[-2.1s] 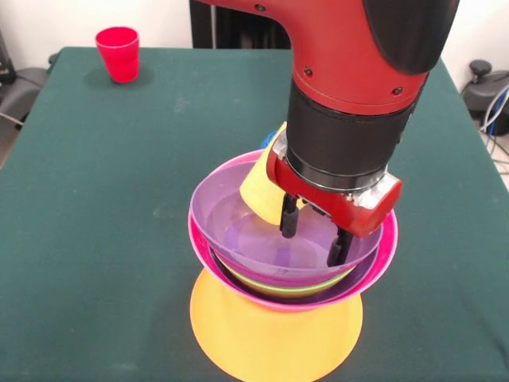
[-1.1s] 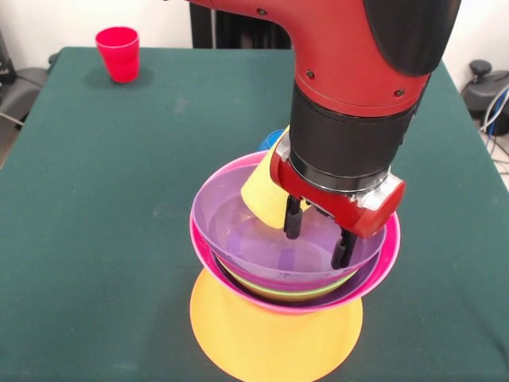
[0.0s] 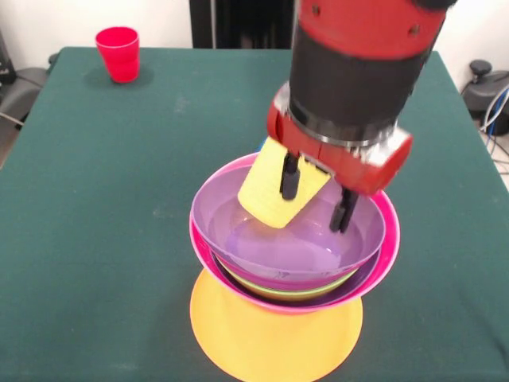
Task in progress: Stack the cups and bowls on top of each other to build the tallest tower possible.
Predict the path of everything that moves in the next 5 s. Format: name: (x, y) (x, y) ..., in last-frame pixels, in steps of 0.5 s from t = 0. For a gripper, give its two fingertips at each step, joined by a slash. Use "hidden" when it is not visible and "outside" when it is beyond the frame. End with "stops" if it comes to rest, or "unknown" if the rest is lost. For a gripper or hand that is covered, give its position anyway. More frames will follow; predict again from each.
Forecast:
gripper: (332, 238)/(296, 213) (335, 196)/(295, 170) (349, 160)/(309, 135) (330, 151)/(293, 128) (275, 175)/(239, 155) (272, 177)/(238, 157) (285, 160)/(254, 142) (309, 156)/(278, 139) (322, 167)/(292, 151) (360, 166)/(328, 151) (375, 156)/(346, 142)

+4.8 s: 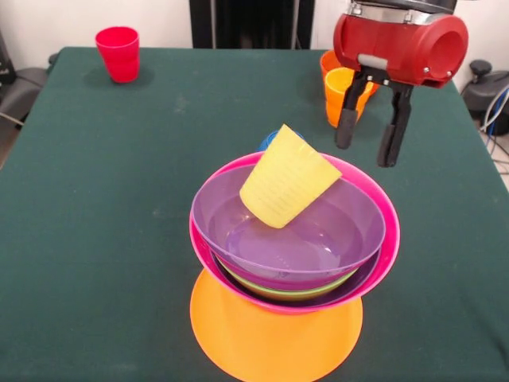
yellow cup: (286, 178) (286, 178) (283, 178) (281, 177) (283, 177) (281, 177) (277, 180) (264, 184) (288, 175) (307, 177) (312, 194)
gripper: (380, 159)/(350, 145) (355, 148)/(328, 134) (318, 152)/(295, 138) (327, 161)/(304, 148) (333, 164)/(309, 150) (311, 172)/(289, 158) (290, 175)/(280, 168) (290, 175)/(290, 175) (322, 170)/(322, 170) (341, 179)/(341, 179) (344, 203)/(344, 203)

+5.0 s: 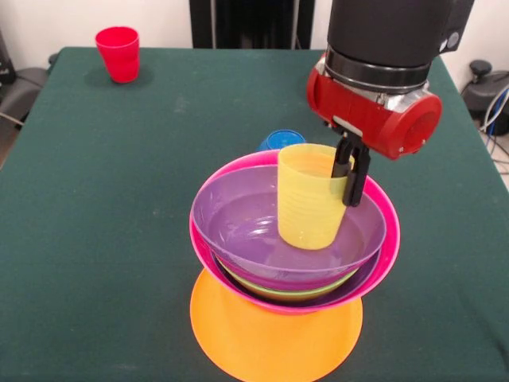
yellow cup: (313, 196) (315, 204) (316, 207) (316, 205) (316, 205) (315, 201) (302, 169) (302, 117) (306, 103) (295, 129) (299, 146)
gripper: (345, 199)/(345, 199) (340, 212)/(340, 212) (343, 216)/(343, 216) (348, 211)/(348, 211) (350, 210)/(350, 210) (350, 210)/(350, 210) (337, 180)/(337, 180) (336, 122)/(336, 122) (345, 103)/(345, 103) (334, 125)/(334, 125) (334, 147)/(334, 147)

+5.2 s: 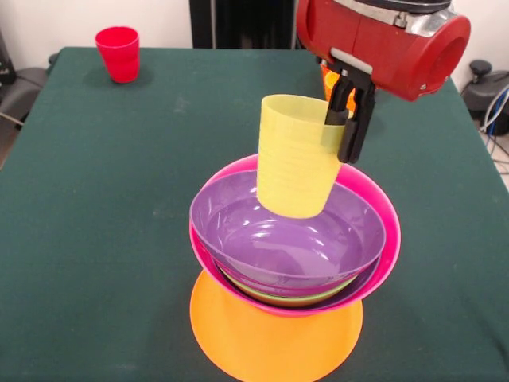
yellow cup: (301, 155) (305, 173) (301, 201) (295, 217) (293, 218) (297, 220) (303, 224) (309, 227) (311, 228) (316, 227) (318, 226)
gripper: (342, 157)/(342, 157) (346, 179)/(346, 179) (337, 210)/(337, 210) (329, 227)/(329, 227) (329, 227)/(329, 227) (331, 229)/(331, 229) (339, 237)/(339, 237) (346, 241)/(346, 241) (349, 241)/(349, 241) (357, 237)/(357, 237) (359, 237)/(359, 237)

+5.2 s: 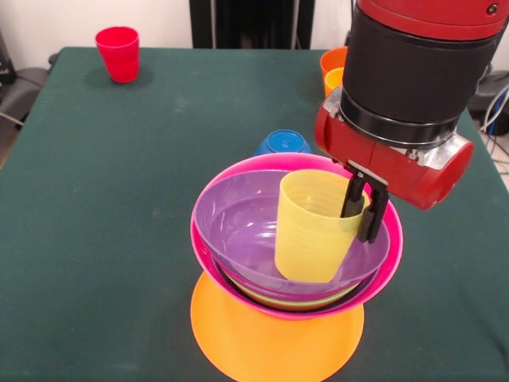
gripper: (359, 236)/(359, 236) (364, 240)/(354, 233) (371, 260)/(334, 233) (369, 261)/(333, 234) (368, 260)/(332, 233) (374, 251)/(336, 224) (385, 231)/(342, 204) (372, 195)/(332, 168) (343, 140)/(310, 114) (336, 81)/(309, 58) (324, 66)/(303, 46)

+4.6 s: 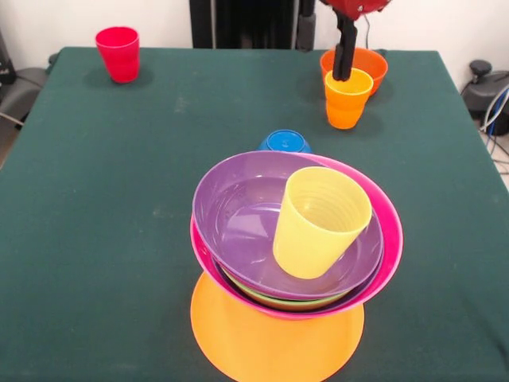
gripper: (337, 74)/(311, 52) (318, 68)/(299, 48) (298, 85)/(285, 67) (306, 82)/(294, 66) (330, 75)/(317, 59) (341, 77)/(328, 61) (338, 95)/(326, 80) (352, 99)/(339, 85) (364, 98)/(350, 84) (367, 102)/(354, 89) (367, 100)/(354, 87)

